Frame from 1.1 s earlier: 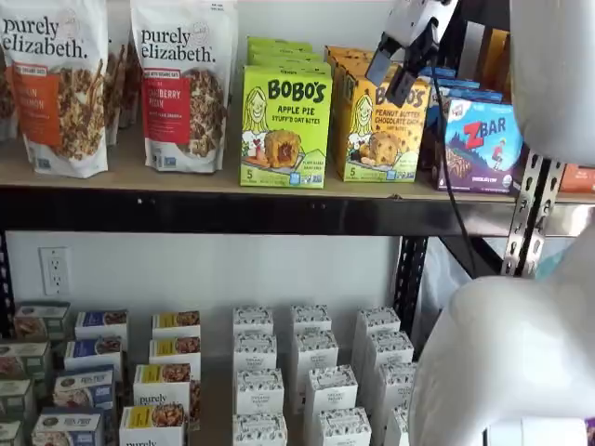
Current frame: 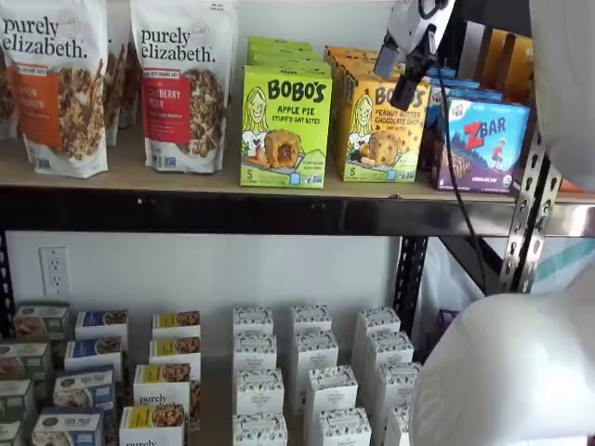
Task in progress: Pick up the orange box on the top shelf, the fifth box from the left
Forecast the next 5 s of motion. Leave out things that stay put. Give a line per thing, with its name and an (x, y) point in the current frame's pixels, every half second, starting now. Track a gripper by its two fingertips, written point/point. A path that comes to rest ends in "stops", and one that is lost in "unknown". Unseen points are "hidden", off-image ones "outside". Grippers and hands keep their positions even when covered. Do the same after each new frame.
robot gripper: (382, 73)/(399, 106) (383, 67)/(399, 101) (383, 61)/(400, 97) (384, 55)/(401, 92) (388, 60)/(405, 95) (392, 66)/(409, 98) (395, 72)/(412, 102) (395, 79)/(411, 110) (394, 86)/(411, 118) (395, 94)/(411, 124) (399, 106)/(409, 123)

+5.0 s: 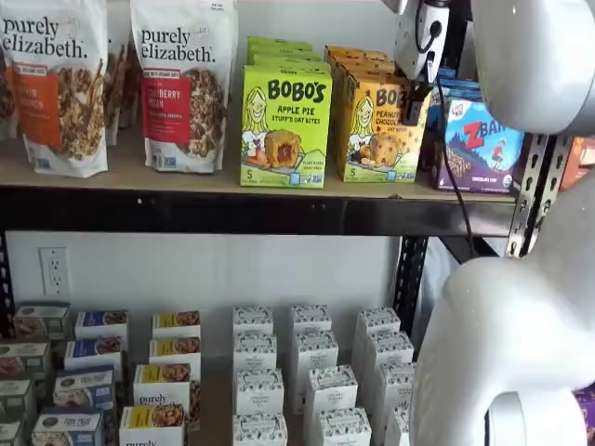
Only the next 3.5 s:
orange Bobo's peanut butter chocolate chip box: (383, 128) (384, 128) (384, 128) (384, 128) (386, 130) (390, 136) (394, 141) (396, 144)
robot gripper: (399, 106)/(409, 123) (401, 110)/(408, 122) (401, 110)/(407, 122) (401, 110)/(407, 122) (404, 113)/(409, 125) (409, 119)/(415, 131) (414, 125)/(421, 137) (416, 128)/(424, 140)

